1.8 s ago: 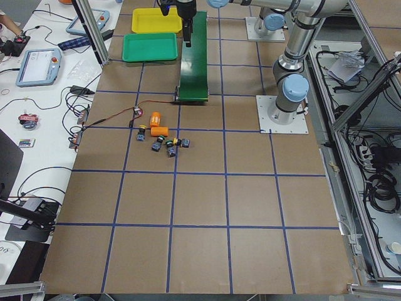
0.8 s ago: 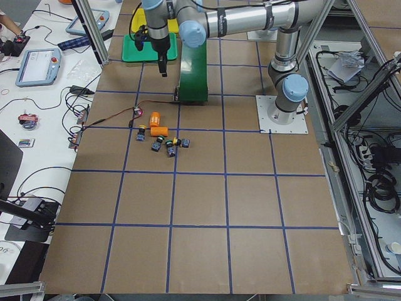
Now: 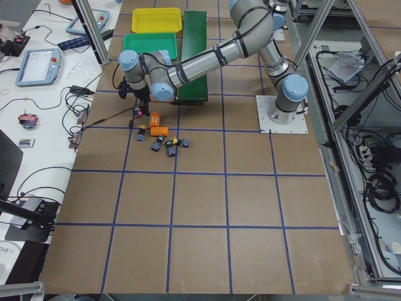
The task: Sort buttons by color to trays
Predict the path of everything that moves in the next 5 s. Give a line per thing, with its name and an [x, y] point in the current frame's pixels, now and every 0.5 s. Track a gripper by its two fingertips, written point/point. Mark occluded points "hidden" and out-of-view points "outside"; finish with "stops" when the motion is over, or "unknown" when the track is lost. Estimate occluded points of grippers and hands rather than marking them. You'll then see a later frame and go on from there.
orange cylinder with white print: [155, 119] [155, 119] [155, 120] [159, 114] [166, 104] [173, 93] [179, 88] [186, 83] [191, 78] [193, 77] [193, 74]
robot's left gripper: [149, 115]/[149, 102] [153, 125]/[156, 112] [153, 128]/[157, 114] [152, 128]/[155, 115] [154, 123]/[156, 111] [171, 100]/[172, 87] [189, 87]/[189, 75] [187, 85]/[187, 73] [191, 84]/[191, 72] [180, 78]/[180, 65] [158, 102]/[164, 88]

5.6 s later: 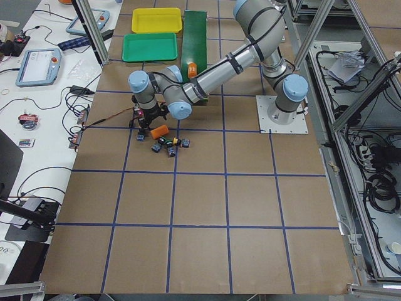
orange cylinder with white print: [192, 71] [192, 69] [193, 66] [193, 64] [193, 61] [193, 59] [193, 57] [193, 55] [193, 53] [193, 51] [194, 49]
robot's left gripper: [151, 129]/[165, 120] [155, 133]/[169, 124] [151, 136]/[166, 128] [150, 134]/[165, 126] [154, 134]/[168, 124] [154, 135]/[168, 126] [154, 136]/[168, 126] [152, 132]/[167, 123] [153, 133]/[167, 123] [154, 134]/[168, 125] [157, 135]/[170, 126]

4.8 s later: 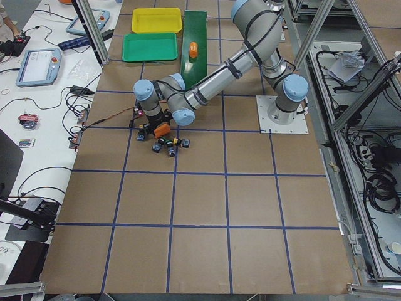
orange cylinder with white print: [194, 50] [194, 48] [194, 46] [194, 44] hidden hidden [194, 38] [194, 36] [194, 34] [194, 32] [194, 30]
plain orange cylinder: [162, 130] [166, 119] [170, 108] [187, 87] [193, 82] [194, 80] [194, 79] hidden [193, 72] [193, 70] [194, 68]
robot's left gripper: [155, 135]/[169, 125] [158, 135]/[170, 125] [167, 115]/[173, 101] [189, 88]/[187, 75] [195, 88]/[192, 76] [195, 84]/[194, 72] [180, 86]/[180, 72] [152, 114]/[152, 99] [134, 136]/[137, 121] [135, 141]/[138, 126] [142, 141]/[143, 126]
robot's right gripper: outside outside outside [185, 0]/outside outside outside outside [185, 3]/outside [185, 7]/outside [184, 9]/[186, 0] [185, 0]/outside

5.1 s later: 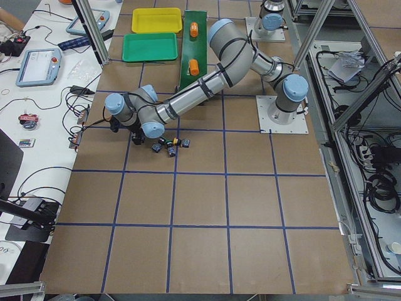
orange cylinder with white print: [194, 29] [194, 27] [194, 25] [194, 23] [194, 21] [194, 19] [194, 17] [194, 15] [194, 14] [194, 12] [194, 10]
plain orange cylinder: [194, 67] [194, 65] [194, 63] [194, 61] hidden hidden hidden hidden [194, 48] [194, 46] [194, 44]
yellow push button: [141, 135] [141, 129] [162, 102] [181, 80] [186, 80] [191, 80] [190, 77] [190, 74] [190, 71] [190, 69] [190, 67]
robot's left gripper: [143, 142]/[144, 127] [144, 135]/[145, 122] [162, 104]/[162, 91] [188, 83]/[187, 72] [193, 85]/[193, 75] [190, 84]/[189, 73] [181, 87]/[178, 74] [153, 130]/[157, 115] [153, 146]/[158, 132] [153, 148]/[160, 133] [154, 150]/[161, 136]

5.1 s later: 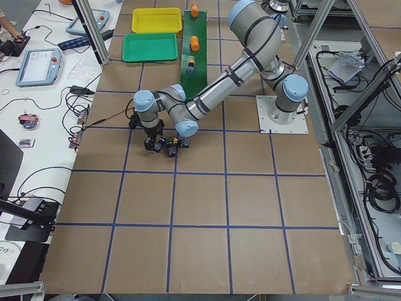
plain orange cylinder: [194, 43] [194, 41] [194, 39] [194, 37] [195, 36] hidden hidden hidden hidden hidden [195, 24]
yellow push button: [190, 66] [190, 64] [190, 62] [191, 60] [191, 58] hidden hidden hidden hidden hidden hidden
green push button: [159, 145] [160, 145] [160, 144] [160, 144] [162, 138] [172, 111] [181, 83] [188, 75] [191, 75] stops
robot's left gripper: [154, 150]/[161, 136] [157, 150]/[164, 136] [156, 150]/[163, 136] [157, 150]/[165, 137] [157, 147]/[163, 135] [163, 116]/[166, 103] [180, 84]/[179, 73] [191, 79]/[189, 69] [191, 83]/[190, 72] [184, 76]/[182, 64] [175, 97]/[173, 83]
robot's right gripper: outside outside outside outside outside outside outside outside [199, 1]/outside [198, 3]/outside [197, 8]/[209, 3]

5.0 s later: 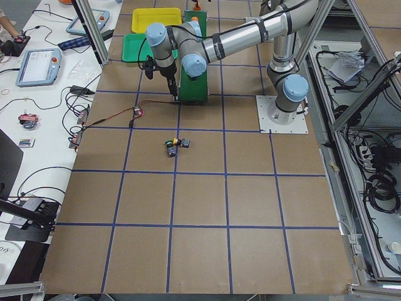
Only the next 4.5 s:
plain orange cylinder: [195, 24] [195, 22] [195, 21] [195, 19] hidden hidden hidden hidden hidden [196, 8]
yellow push button: hidden [191, 43] [191, 41] [192, 39] [192, 37] [192, 34] [189, 29] [182, 22] [174, 15] [170, 11]
green push button: [192, 74] hidden hidden [192, 66] [192, 64] [192, 61] [192, 59] [193, 57] stops
green push button: [170, 149] [170, 149] [170, 149] [170, 149] [170, 149] [170, 149] [170, 146] [169, 141] [167, 136] [167, 134]
robot's left gripper: [176, 94]/[174, 80] [170, 129]/[168, 113] [168, 147]/[166, 132] [171, 157]/[169, 141] [171, 157]/[168, 141] [170, 156]/[167, 140] [171, 156]/[168, 140] [172, 156]/[169, 141] [170, 153]/[168, 140] [171, 121]/[171, 108]
robot's right gripper: [197, 8]/[209, 2] [194, 17]/[206, 12] [188, 26]/[200, 23] [185, 30]/[197, 27] [186, 34]/[198, 30] [187, 37]/[198, 33] [189, 35]/[195, 33] [183, 25]/[189, 23] [172, 15]/[178, 14] [167, 15]/[172, 14]

